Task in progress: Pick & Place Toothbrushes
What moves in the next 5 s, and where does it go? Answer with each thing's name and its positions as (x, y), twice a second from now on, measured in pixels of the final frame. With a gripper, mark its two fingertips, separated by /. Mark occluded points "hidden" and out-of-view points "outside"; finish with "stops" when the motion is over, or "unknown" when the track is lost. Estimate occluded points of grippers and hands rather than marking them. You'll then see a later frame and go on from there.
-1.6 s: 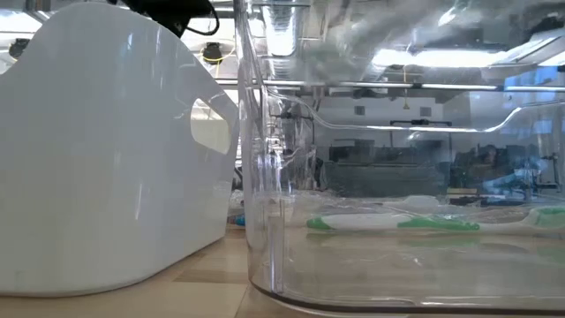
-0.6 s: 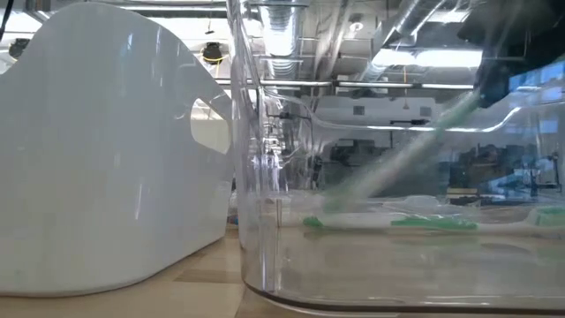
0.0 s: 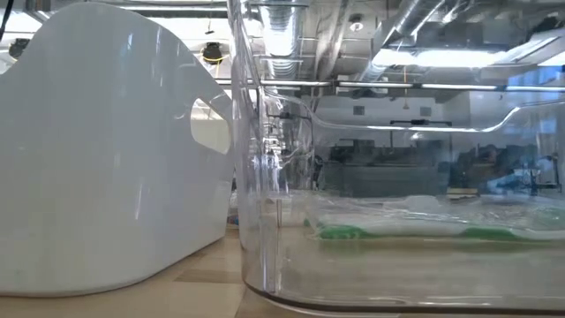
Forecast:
robot's left gripper: outside outside outside outside (225, 83)/(226, 79) (226, 111)/(225, 110) (236, 117)/(235, 116) (239, 111)/(239, 111) (212, 134)/(212, 133) (195, 99)/(193, 96) (182, 116)/(182, 116)
robot's right gripper: (462, 5)/(433, 44) outside outside/(356, 6) (357, 73)/(365, 75) (356, 88)/(363, 82) (332, 99)/(336, 87) (327, 66)/(329, 66) (289, 61)/(298, 65) (272, 90)/(276, 89) (259, 129)/(256, 126) (242, 165)/(242, 164)

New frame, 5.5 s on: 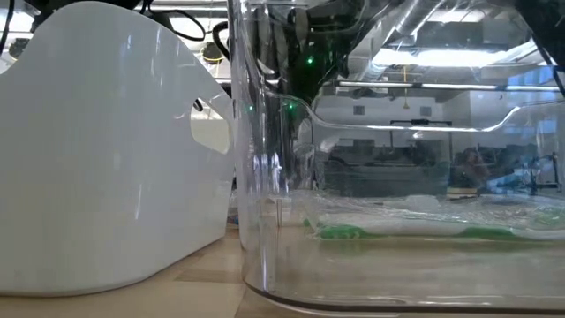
wrapped green and white toothbrush: hidden hidden hidden hidden hidden hidden hidden hidden (291, 208) (294, 202) (309, 159)
robot's right gripper: (239, 182)/(239, 182) (238, 185)/(238, 185) (249, 203)/(249, 203) (256, 209)/(256, 209) (249, 195)/(249, 195) (247, 180)/(245, 178) (237, 179)/(233, 173) (237, 193)/(233, 187) (236, 213)/(234, 206) (236, 207)/(236, 207) (256, 154)/(256, 154)

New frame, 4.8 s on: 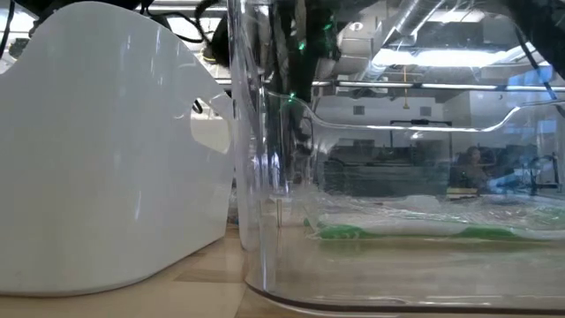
wrapped green and white toothbrush: (298, 194) (325, 105) (358, 44) (404, 37) (431, 115) (433, 222) stops
robot's left gripper: (179, 125)/(179, 125) (178, 125)/(178, 125) (177, 123)/(177, 123) (169, 85)/(169, 85) (164, 42)/(164, 42) (172, 57)/(172, 57) (173, 53)/(173, 53) (174, 53)/(174, 53) (196, 60)/(196, 60) (219, 78)/(219, 78) (222, 82)/(222, 82)
robot's right gripper: (251, 193)/(251, 193) (274, 90)/(274, 90) (324, 23)/(324, 23) (397, 34)/(397, 34) (443, 116)/(443, 116) (430, 140)/(420, 140) (408, 74)/(391, 83) (370, 16)/(356, 23) (355, 14)/(350, 16) (342, 78)/(341, 79) (356, 154)/(352, 155)

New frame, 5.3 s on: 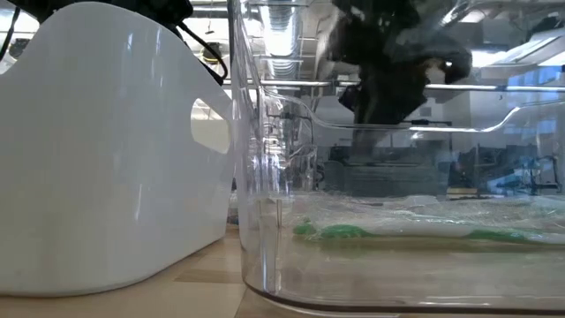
robot's left gripper: (223, 82)/(223, 82) (224, 80)/(224, 80) (225, 78)/(225, 78) (226, 76)/(226, 76) (220, 83)/(220, 83) (223, 72)/(223, 72) stops
robot's right gripper: (359, 153)/(354, 154) (354, 165)/(348, 166) (355, 173)/(344, 175) (350, 167)/(352, 177) (361, 175)/(373, 184) (360, 178)/(372, 186) (370, 179)/(383, 188) (383, 174)/(398, 185) (381, 194)/(397, 203) (362, 212)/(378, 224) (354, 199)/(364, 206)

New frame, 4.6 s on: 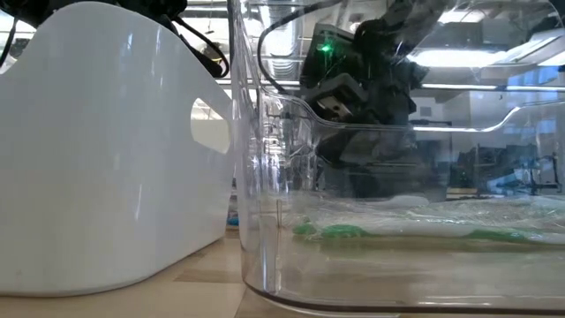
robot's right gripper: (358, 211)/(374, 223) (356, 195)/(364, 201) (356, 173)/(360, 179) (368, 194)/(374, 199) (364, 196)/(369, 200) (367, 204)/(372, 208) (360, 202)/(371, 211) (349, 188)/(356, 196) (351, 190)/(356, 195) (353, 193)/(359, 196) (364, 208)/(372, 210)

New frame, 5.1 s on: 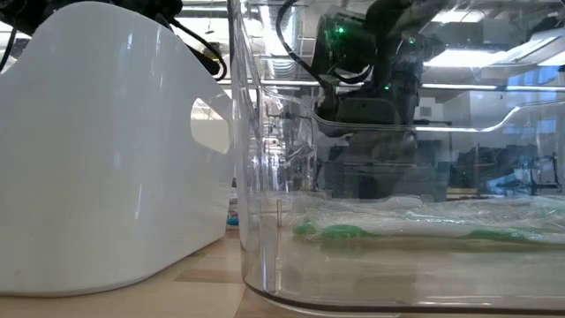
gray toothbrush: hidden hidden (364, 207) (360, 193) (363, 143) (372, 88) (384, 88) (392, 102) (399, 117) (402, 135) (400, 159)
robot's left gripper: (219, 68)/(219, 68) (219, 67)/(219, 67) (220, 66)/(220, 66) (219, 65)/(219, 64) (219, 64)/(219, 64) (218, 64)/(218, 64) (218, 61)/(218, 61) (216, 59)/(215, 59) (217, 55)/(217, 55) (225, 50)/(224, 50) (224, 49)/(224, 48)
robot's right gripper: (362, 208)/(370, 210) (374, 236)/(380, 234) (377, 220)/(379, 220) (377, 203)/(378, 203) (375, 145)/(375, 145) (384, 94)/(384, 94) (394, 88)/(395, 88) (390, 97)/(391, 97) (407, 130)/(407, 130) (402, 129)/(401, 129) (408, 168)/(408, 168)

